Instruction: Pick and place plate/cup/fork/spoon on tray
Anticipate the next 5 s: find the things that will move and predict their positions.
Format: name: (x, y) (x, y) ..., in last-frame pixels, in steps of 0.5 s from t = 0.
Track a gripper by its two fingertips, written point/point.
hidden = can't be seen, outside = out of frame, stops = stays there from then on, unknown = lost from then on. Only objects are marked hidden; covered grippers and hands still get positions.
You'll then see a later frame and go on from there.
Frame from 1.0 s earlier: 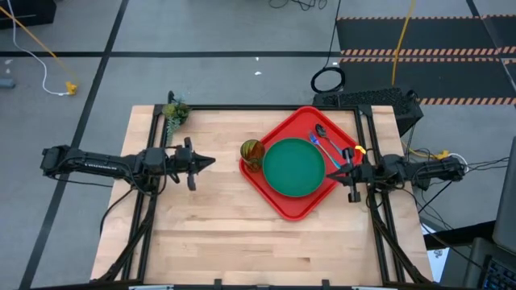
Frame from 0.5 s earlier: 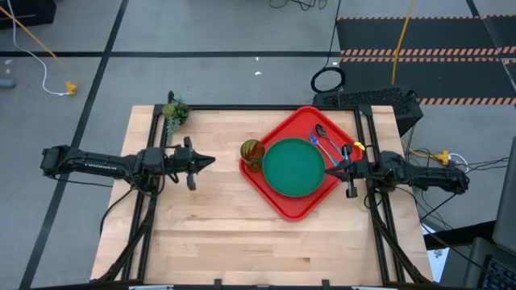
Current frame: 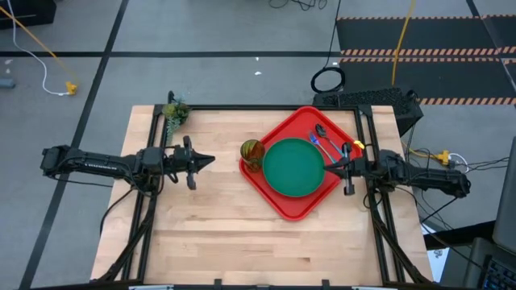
robot's left gripper: (215, 158)/(215, 159) (215, 159)/(215, 160) (215, 167)/(215, 168) (214, 170)/(214, 172) (210, 170)/(210, 172) (200, 166)/(200, 168) stops

